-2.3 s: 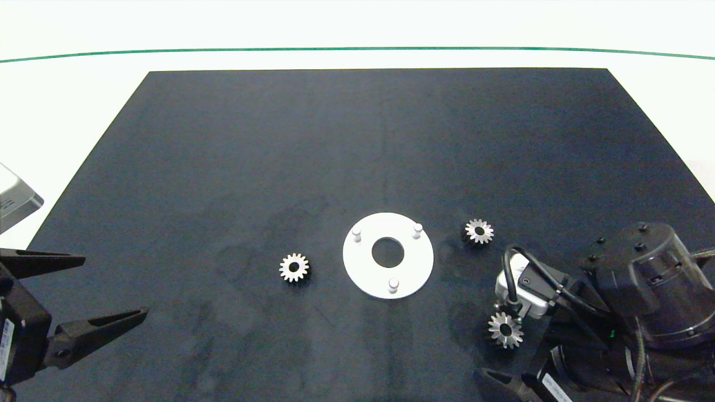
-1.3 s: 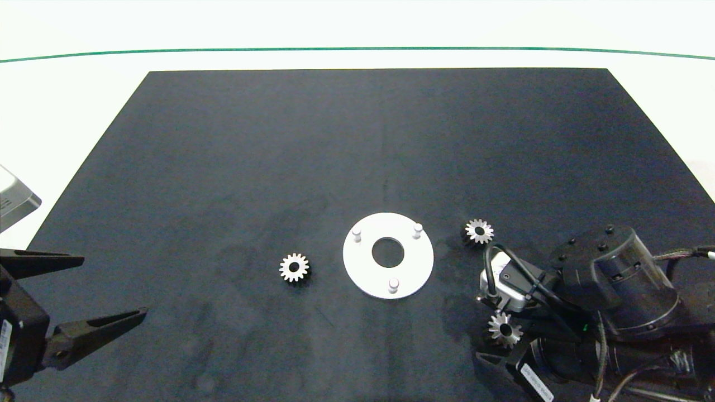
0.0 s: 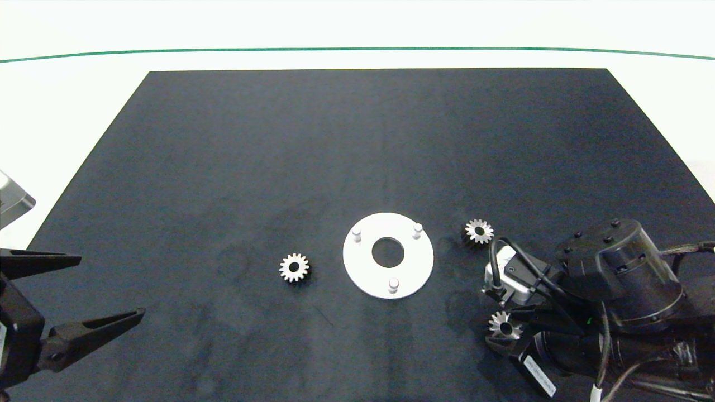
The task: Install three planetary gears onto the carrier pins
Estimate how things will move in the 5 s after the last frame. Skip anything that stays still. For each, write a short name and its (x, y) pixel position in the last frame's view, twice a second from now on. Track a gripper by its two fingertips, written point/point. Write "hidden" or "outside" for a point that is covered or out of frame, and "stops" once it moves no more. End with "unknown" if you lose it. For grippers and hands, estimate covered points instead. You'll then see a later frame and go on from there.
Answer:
small silver gear: (504, 328) (505, 327) (506, 326) (466, 293) (431, 276) (403, 282) (398, 281) (394, 281) stops
robot's left gripper: (73, 259)/(138, 309) (72, 259)/(138, 310) (73, 259)/(139, 310) (62, 254)/(130, 305) (40, 244)/(113, 298) (32, 243)/(108, 298) (32, 243)/(108, 299) (30, 243)/(106, 299) (29, 243)/(105, 299) stops
robot's right gripper: (492, 332)/(504, 316) (496, 329)/(502, 321) (499, 323)/(500, 321) (481, 284)/(482, 282) (414, 277)/(416, 275) (400, 280)/(401, 278) (394, 278)/(396, 276) (390, 279)/(391, 277) (381, 290)/(400, 268) (369, 305)/(413, 253) (403, 286)/(450, 230)

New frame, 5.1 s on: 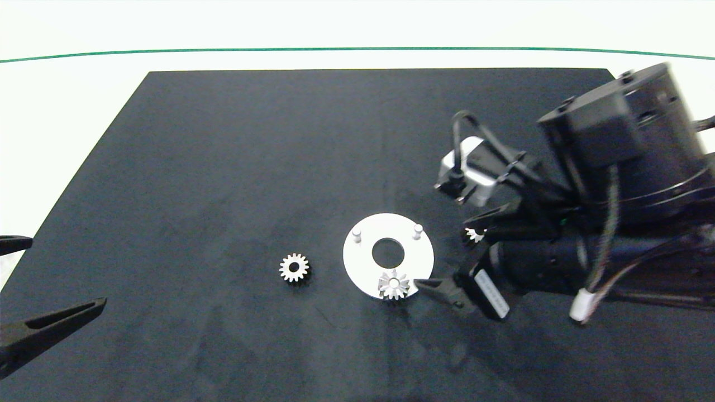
robot's right gripper: (421, 275)/(469, 220) (486, 236)/(538, 200) (480, 242)/(527, 211) (465, 241)/(509, 212) (458, 238)/(500, 212) (460, 237)/(495, 215) (461, 236)/(488, 218) (463, 234)/(484, 221) (467, 233)/(480, 224) (470, 231)/(477, 226) (473, 230)/(474, 229)

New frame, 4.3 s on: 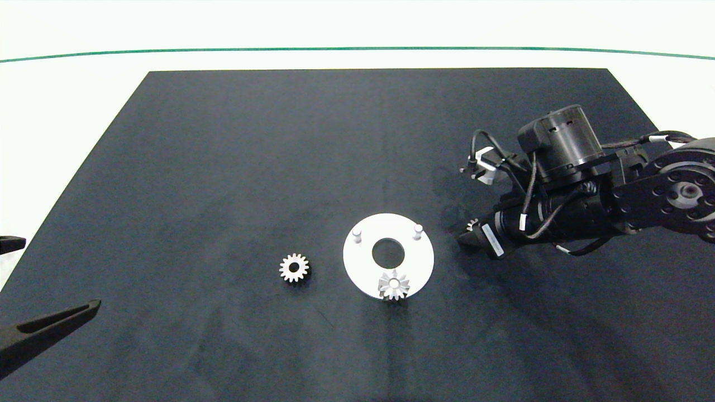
small silver gear: (478, 231) (478, 231) (476, 225) (466, 220) (447, 221) (433, 222) (428, 222) (423, 221) stops
robot's left gripper: (15, 242)/(94, 301) (16, 243)/(94, 302) (15, 243)/(94, 302) (14, 242)/(93, 301) (13, 242)/(93, 301) (11, 242)/(91, 302) (8, 242)/(89, 303) (5, 242)/(86, 303) stops
robot's right gripper: (468, 232)/(478, 226) (472, 230)/(475, 228) (473, 226)/(475, 226) (456, 219)/(457, 218) (437, 220)/(439, 219) (427, 221)/(429, 220) (423, 221)/(424, 220) (419, 218)/(420, 217) stops

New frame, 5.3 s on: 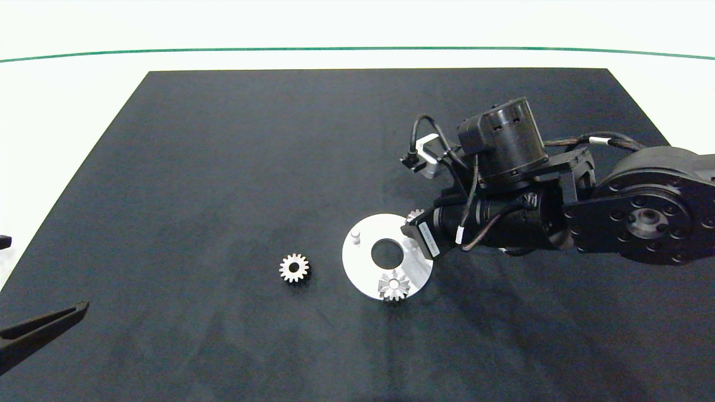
robot's left gripper: outside/(82, 303) outside/(81, 303) (0, 242)/(82, 304) (30, 258)/(105, 317) (118, 256)/(177, 302) (199, 256)/(247, 303) (241, 254)/(287, 300) (257, 248)/(302, 291) (268, 254)/(310, 293) (275, 255)/(310, 285) (277, 258)/(306, 282)
robot's right gripper: (413, 220)/(415, 219) (389, 237)/(436, 206) (401, 237)/(449, 205) (498, 252)/(551, 210) (618, 290)/(680, 238) (657, 287)/outside (657, 285)/outside (656, 287)/outside (654, 288)/outside stops

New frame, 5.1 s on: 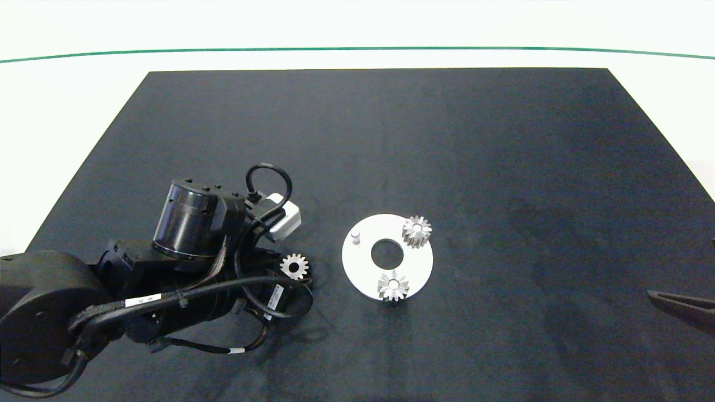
small silver gear: (295, 268) (293, 267) (291, 266) (292, 268) (296, 259) (300, 243) (304, 228) (326, 226) (350, 227) (359, 226) (359, 229)
robot's left gripper: (277, 257)/(304, 280) (280, 261)/(300, 277) (283, 264)/(296, 274) (287, 268)/(292, 273) (290, 272)/(290, 272) (291, 263)/(291, 263) (303, 231)/(303, 231) (323, 228)/(323, 228) (346, 229)/(346, 229) (358, 228)/(358, 228) (354, 230)/(354, 230)
robot's right gripper: (651, 290)/outside (643, 297)/(708, 245) (641, 298)/(706, 246) (640, 300)/(705, 247) (633, 313)/(693, 256) (632, 314)/(692, 257) (643, 311)/(703, 252) (663, 305)/outside (675, 305)/outside (674, 308)/outside (671, 310)/outside

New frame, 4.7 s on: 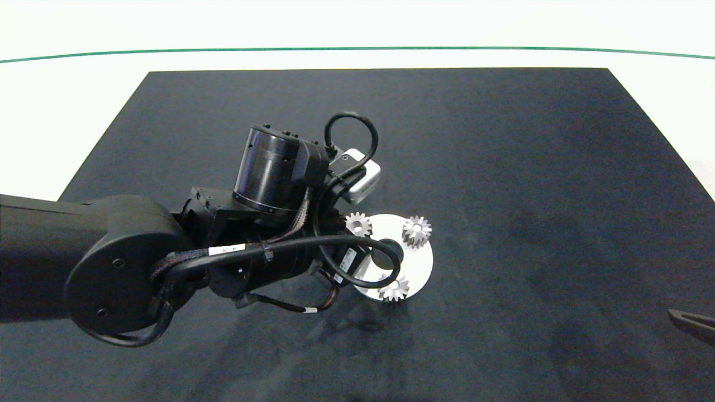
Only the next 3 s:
robot's left gripper: (355, 229)/(355, 229) (355, 232)/(355, 232) (356, 231)/(356, 231) (352, 229)/(352, 229) (330, 209)/(376, 252) (331, 209)/(376, 252) (303, 212)/(349, 255)

